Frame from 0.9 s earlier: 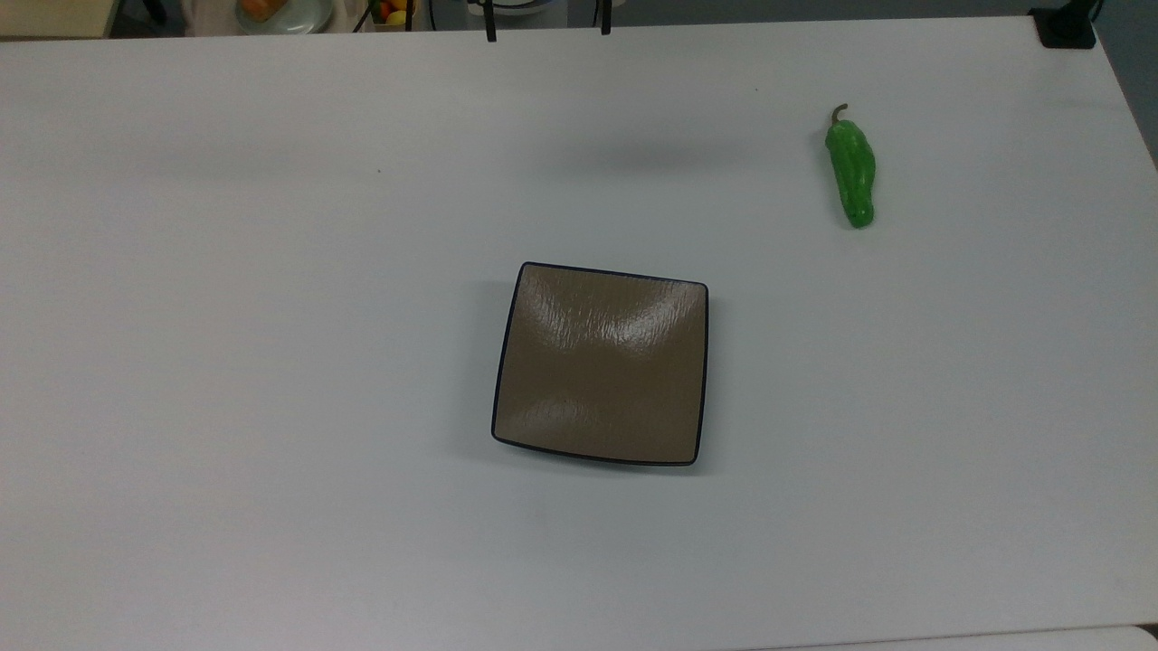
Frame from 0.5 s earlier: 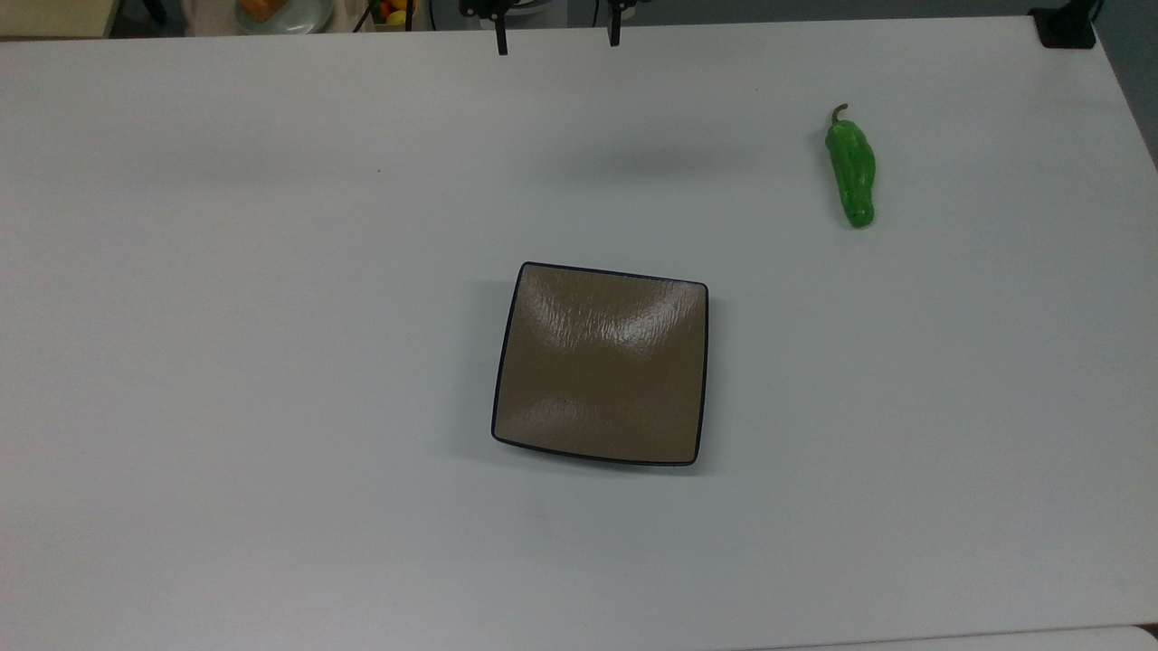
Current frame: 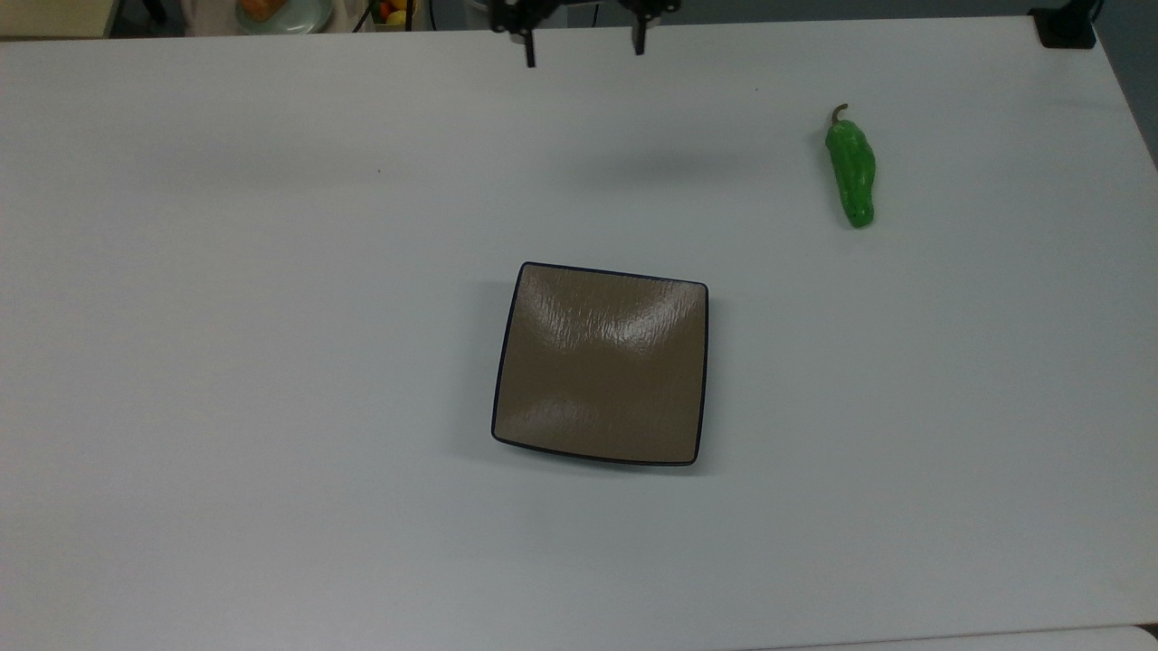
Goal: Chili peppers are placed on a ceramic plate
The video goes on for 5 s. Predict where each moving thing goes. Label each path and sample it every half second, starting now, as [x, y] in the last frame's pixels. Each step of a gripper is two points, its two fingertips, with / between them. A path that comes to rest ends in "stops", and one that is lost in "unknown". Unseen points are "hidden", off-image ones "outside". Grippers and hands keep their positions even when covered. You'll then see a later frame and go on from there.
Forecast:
green chili pepper: [852, 170] [852, 170] [852, 170] [852, 170] [852, 170] [848, 175] [815, 195] [738, 237] [658, 297] [607, 354] [609, 373]
robot gripper: [530, 67]/[639, 54] [722, 81]/[816, 61] [807, 122]/[894, 105] [824, 159]/[903, 147] [829, 175]/[886, 165] [830, 186]/[871, 177] [797, 207]/[838, 202] [715, 248]/[758, 252] [635, 310]/[679, 317] [587, 370]/[629, 376] [589, 389]/[629, 395]

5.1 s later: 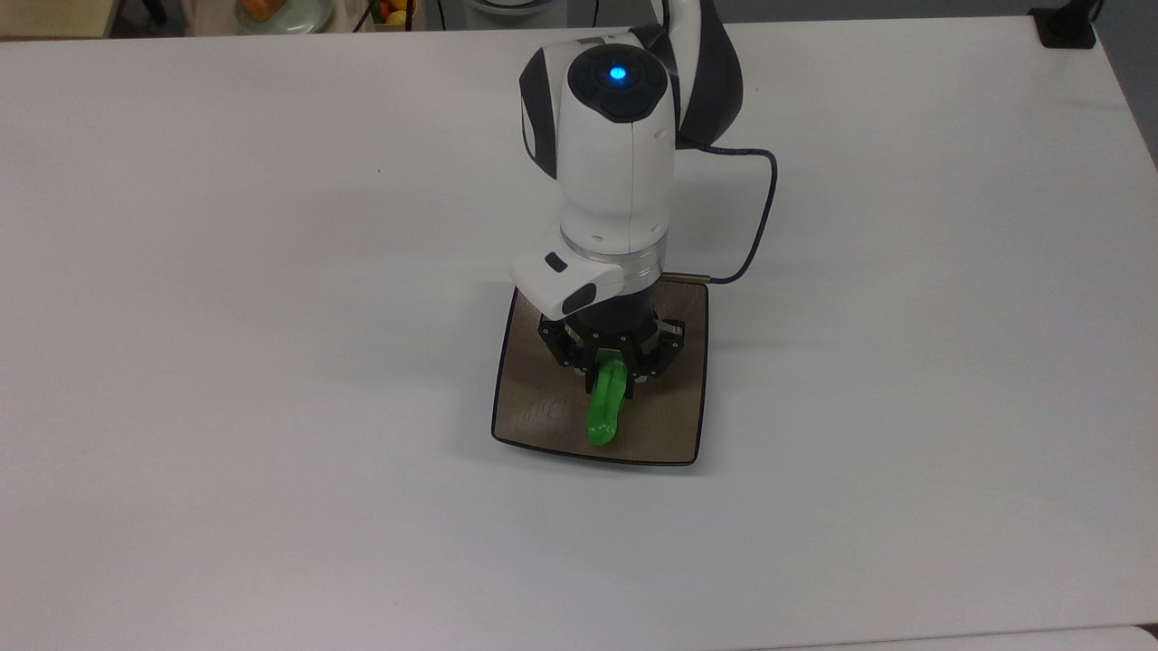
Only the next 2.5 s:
robot gripper: [590, 392]/[630, 398] [586, 394]/[637, 400] [569, 387]/[659, 396] [557, 314]/[655, 326] [537, 113]/[648, 131] [530, 14]/[644, 25]

